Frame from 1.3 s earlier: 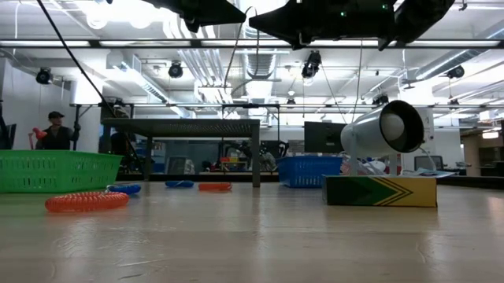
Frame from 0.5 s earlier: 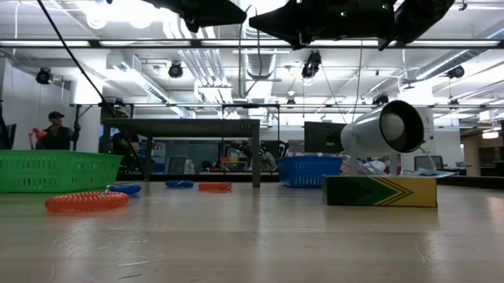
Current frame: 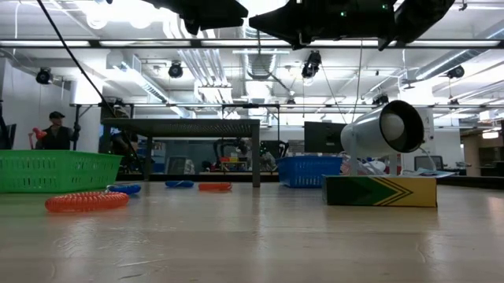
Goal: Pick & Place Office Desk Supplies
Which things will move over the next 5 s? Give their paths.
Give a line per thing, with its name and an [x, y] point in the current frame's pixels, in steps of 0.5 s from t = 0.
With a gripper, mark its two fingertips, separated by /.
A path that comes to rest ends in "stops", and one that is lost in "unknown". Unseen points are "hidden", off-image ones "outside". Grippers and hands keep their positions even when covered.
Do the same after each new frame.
tan rubber band: [266, 60] [281, 63] [296, 66] [307, 74] [304, 104] [306, 135] [316, 146] [323, 143] [320, 144] [319, 153] hidden
robot's right gripper: [250, 22]/[250, 22] [250, 22]/[250, 22] [269, 38]/[269, 38] [294, 29]/[294, 29] [292, 72]/[292, 72] [293, 106]/[293, 106] [302, 134]/[302, 134] [308, 120]/[308, 120] [302, 132]/[302, 132] [308, 147]/[308, 147] [305, 160]/[305, 160]

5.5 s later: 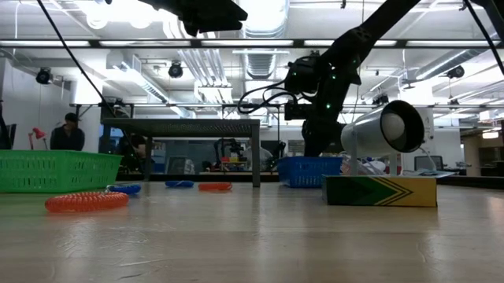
robot's left gripper: [243, 26]/[247, 17] [243, 26]/[247, 17] [243, 26]/[247, 17] [243, 26]/[247, 17] [243, 26]/[247, 17] [242, 26]/[247, 18] [242, 25]/[246, 16] [214, 18]/[215, 7] [207, 17]/[206, 5] [190, 22]/[186, 10] [190, 23]/[186, 12]
robot's right gripper: [303, 167]/[303, 167] [297, 164]/[297, 164] [297, 164]/[297, 164] [297, 164]/[297, 164] [298, 164]/[298, 164] [299, 114]/[299, 115] [312, 27]/[311, 31] [334, 9]/[331, 14] [355, 48]/[353, 54] [373, 72]/[373, 80] [395, 67]/[396, 76]

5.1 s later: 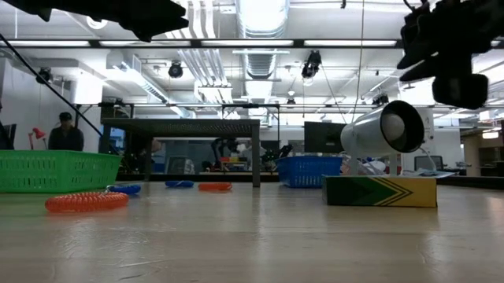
green and yellow crayon box: [380, 190] [380, 190] [380, 190] [380, 190] [380, 190] [380, 190] [381, 190] [377, 190] [370, 190] [368, 189] [366, 176]
robot's left gripper: [190, 23]/[186, 12] [190, 24]/[186, 13] [188, 33]/[183, 23] [187, 36]/[182, 27] [186, 40]/[181, 32] [185, 44]/[179, 36] [183, 48]/[177, 41] stops
robot's right gripper: [401, 69]/[403, 78] [433, 104]/[439, 112] [436, 131]/[442, 139] [437, 153]/[443, 159] [432, 151]/[437, 157] [429, 159]/[435, 166] [426, 165]/[433, 172] [413, 176]/[421, 182] [401, 177]/[408, 183] [399, 176]/[399, 177] [384, 160]/[384, 160]

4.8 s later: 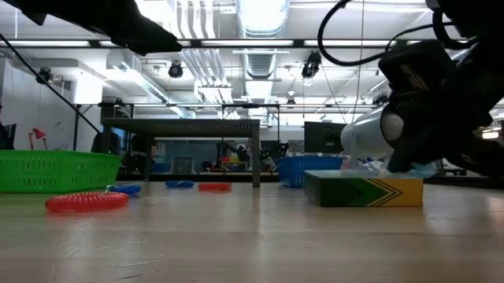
green and yellow crayon box: [365, 187] [369, 159] [387, 135] [420, 101] [457, 56] [501, 38] hidden hidden hidden hidden hidden
robot's right gripper: [392, 172]/[392, 172] [370, 123]/[370, 123] [388, 92]/[388, 92] [414, 59]/[414, 59] [459, 6]/[459, 6] outside outside outside stops

